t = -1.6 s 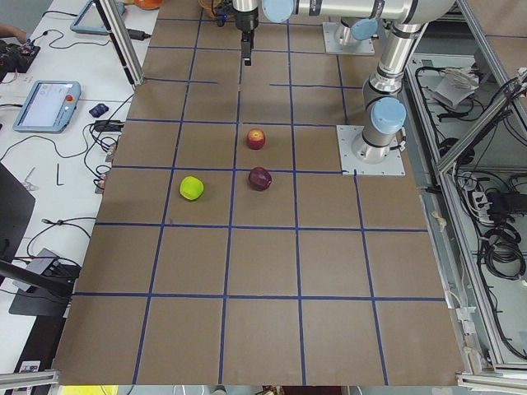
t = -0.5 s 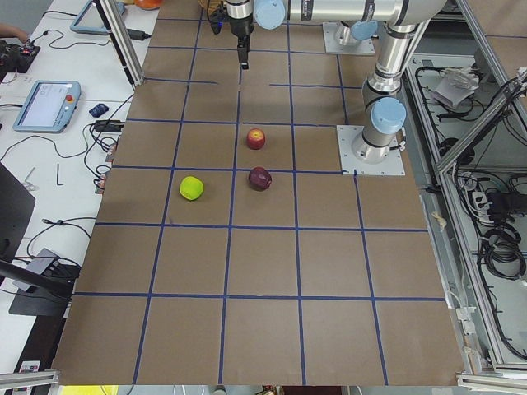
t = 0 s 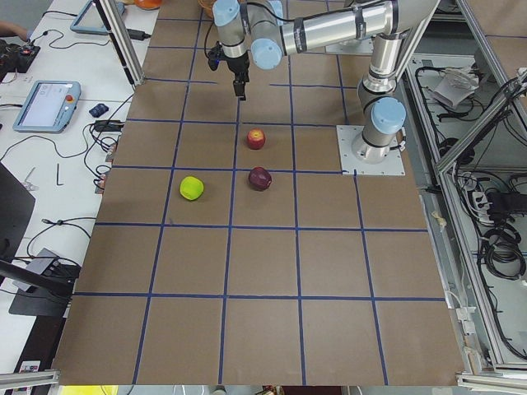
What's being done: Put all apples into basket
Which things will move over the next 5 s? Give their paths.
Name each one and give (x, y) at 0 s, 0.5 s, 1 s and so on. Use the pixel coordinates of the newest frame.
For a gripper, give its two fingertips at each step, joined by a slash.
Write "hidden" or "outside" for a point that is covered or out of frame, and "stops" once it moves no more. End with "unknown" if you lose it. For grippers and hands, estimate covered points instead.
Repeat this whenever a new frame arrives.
red-yellow apple: (256, 139) (256, 140) (256, 140) (254, 131) (248, 91) (246, 75) (246, 75) hidden hidden hidden (246, 75)
robot's left gripper: (244, 99)/(247, 82) (251, 138)/(252, 121) (257, 150)/(258, 133) (253, 144)/(253, 129) (245, 96)/(244, 83) (250, 75)/(249, 62) (246, 72)/(245, 56) (231, 105)/(234, 87) (237, 147)/(245, 128) (249, 169)/(260, 149) (251, 177)/(262, 158)
robot's right gripper: outside outside outside outside outside outside outside outside (240, 29)/(237, 17) (246, 65)/(244, 53) (250, 78)/(248, 66)

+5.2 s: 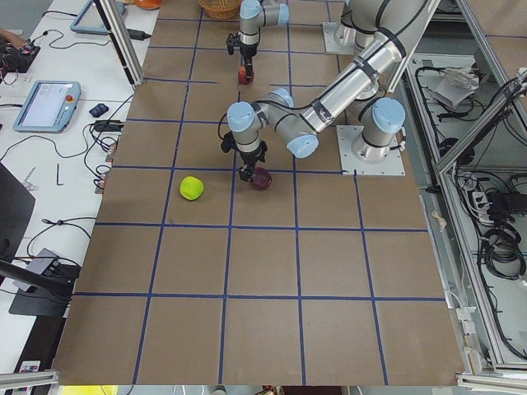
red-yellow apple: (246, 75) (240, 55) (233, 34) hidden hidden hidden hidden hidden hidden hidden hidden
dark red apple: (260, 179) (260, 177) (260, 175) (250, 146) (241, 108) (244, 93) (247, 79) (248, 74) (248, 74) (248, 73) (246, 70)
robot's left gripper: (251, 181)/(262, 162) (255, 182)/(266, 165) (256, 184)/(265, 168) (250, 166)/(257, 152) (234, 101)/(240, 89) (243, 80)/(247, 68) (245, 76)/(249, 62) (233, 74)/(238, 59) (214, 118)/(222, 101) (200, 165)/(211, 147) (184, 186)/(197, 168)
robot's right gripper: (248, 81)/(247, 69) (247, 81)/(246, 71) (233, 54)/(233, 44) (231, 14)/(228, 7) outside outside outside outside (220, 14)/(218, 6) (236, 54)/(239, 43) (245, 74)/(249, 64)

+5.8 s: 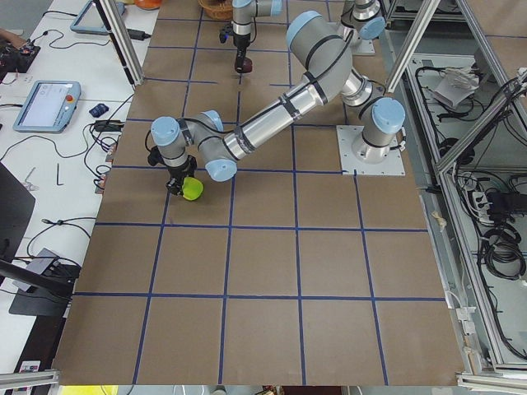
green apple: (192, 188) (202, 140) (218, 99) (244, 70) (251, 62) (250, 64) (250, 66) (249, 67) (249, 67) (248, 65) (245, 62)
robot's left gripper: (182, 194)/(192, 179) (189, 161)/(196, 147) (215, 92)/(218, 79) (243, 66)/(243, 56) (246, 70)/(245, 58) (230, 59)/(231, 44) (228, 60)/(233, 44) (239, 65)/(243, 49) (236, 65)/(240, 48) (235, 69)/(240, 53) (235, 70)/(239, 53)
robot's right gripper: (240, 73)/(243, 64) (225, 22)/(227, 14) outside outside outside (224, 8)/(223, 0) (239, 40)/(239, 31) (245, 52)/(244, 42) (249, 63)/(249, 52) (251, 74)/(250, 62) (247, 71)/(247, 62)

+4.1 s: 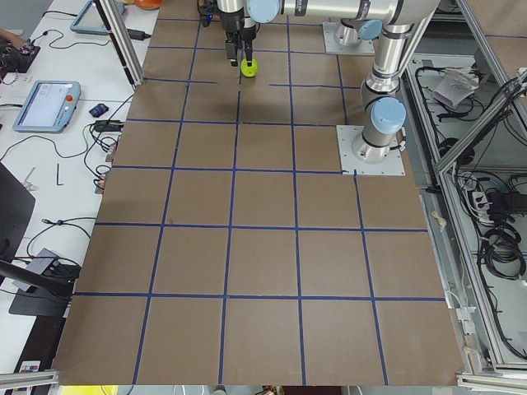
robot's left gripper: (235, 66)/(240, 50) (236, 69)/(240, 53) (235, 69)/(239, 53) (235, 66)/(239, 50) (236, 61)/(238, 44) (236, 57)/(238, 40) stops
robot's right gripper: (250, 66)/(250, 55) (251, 75)/(250, 64) (243, 65)/(243, 56) (228, 25)/(227, 16) outside outside outside outside outside outside outside

